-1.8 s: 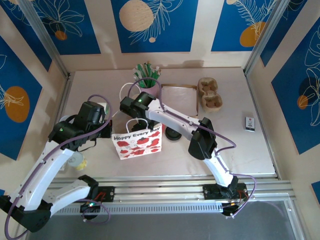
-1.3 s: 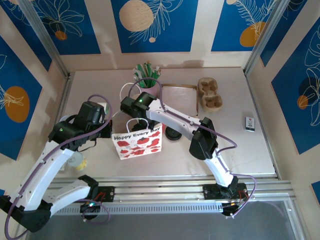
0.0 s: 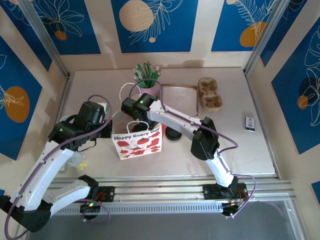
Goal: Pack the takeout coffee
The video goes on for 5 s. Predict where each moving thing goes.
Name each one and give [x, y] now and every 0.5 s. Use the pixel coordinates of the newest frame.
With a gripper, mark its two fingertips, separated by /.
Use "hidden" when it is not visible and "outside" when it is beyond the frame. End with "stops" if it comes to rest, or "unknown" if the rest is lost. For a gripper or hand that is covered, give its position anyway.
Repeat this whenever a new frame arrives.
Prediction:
robot's right gripper: [144, 140]/[158, 130] [143, 140]/[158, 130] [142, 140]/[159, 129] [141, 139]/[157, 129] [140, 140]/[156, 129] [139, 141]/[155, 130] [139, 141]/[155, 130] [139, 140]/[156, 128] [138, 137]/[155, 126] [137, 135]/[154, 123] [138, 121]/[157, 109]

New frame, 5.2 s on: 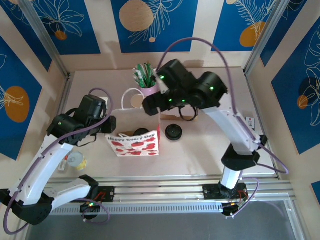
green wrapped straw: [147, 78] [147, 78] [147, 78] [147, 78] [147, 78] [147, 78] [147, 78] [147, 78] [147, 78] [147, 75] [149, 64]
robot's left gripper: [106, 122]/[113, 122] [94, 112]/[117, 112] [79, 116]/[102, 118] [79, 130]/[101, 131] stops
robot's right gripper: [148, 106]/[166, 98] [159, 89]/[174, 88] [157, 83]/[165, 84] [158, 80]/[161, 80] [153, 74]/[157, 74] [152, 75]/[157, 75] [150, 77]/[155, 77] [151, 74]/[152, 74] [148, 71]/[148, 71] [149, 70]/[149, 70] [153, 55]/[153, 55]

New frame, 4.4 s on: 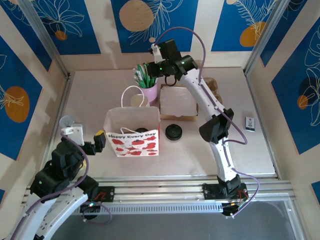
green wrapped straw: [146, 77] [149, 66] [155, 64] [153, 88] [142, 117] [142, 123] [143, 128] stops
robot's right gripper: [149, 71]/[149, 71] [152, 58]/[152, 58] [164, 47]/[164, 47] [175, 84]/[175, 84] [148, 107]/[148, 107] [126, 115]/[127, 114] [145, 94]/[156, 87] [172, 94]/[184, 95] [169, 99]/[179, 99] [171, 102]/[178, 103] [171, 103]/[180, 103]

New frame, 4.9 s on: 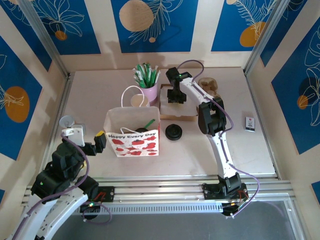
white napkin: [178, 101] [179, 102] [178, 100] [176, 95] [175, 86] [145, 92] [129, 109] [127, 113] [128, 117] [129, 119] [130, 120]
robot's right gripper: [173, 102]/[178, 103] [174, 104]/[178, 104] [175, 104]/[175, 104] [175, 91]/[175, 91] [180, 78]/[181, 79] [146, 95]/[146, 94] [130, 113]/[130, 113] [129, 118]/[129, 118] [130, 123]/[131, 123] [124, 117]/[130, 114] [116, 113]/[121, 111]

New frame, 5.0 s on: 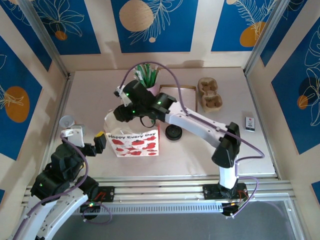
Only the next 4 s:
robot's left gripper: [80, 131]/[102, 132] [80, 131]/[102, 132] [81, 130]/[102, 131] [69, 112]/[94, 110] [67, 106]/[89, 101] [77, 113]/[96, 110] [86, 111]/[104, 109] [94, 113]/[111, 114] [94, 112]/[112, 113]
robot's right gripper: [116, 114]/[121, 112] [122, 122]/[126, 120] [119, 103]/[131, 94] [183, 83]/[203, 79] [210, 100]/[227, 105] [206, 112]/[222, 115] [204, 112]/[220, 113] [204, 111]/[220, 111] [203, 110]/[219, 111]

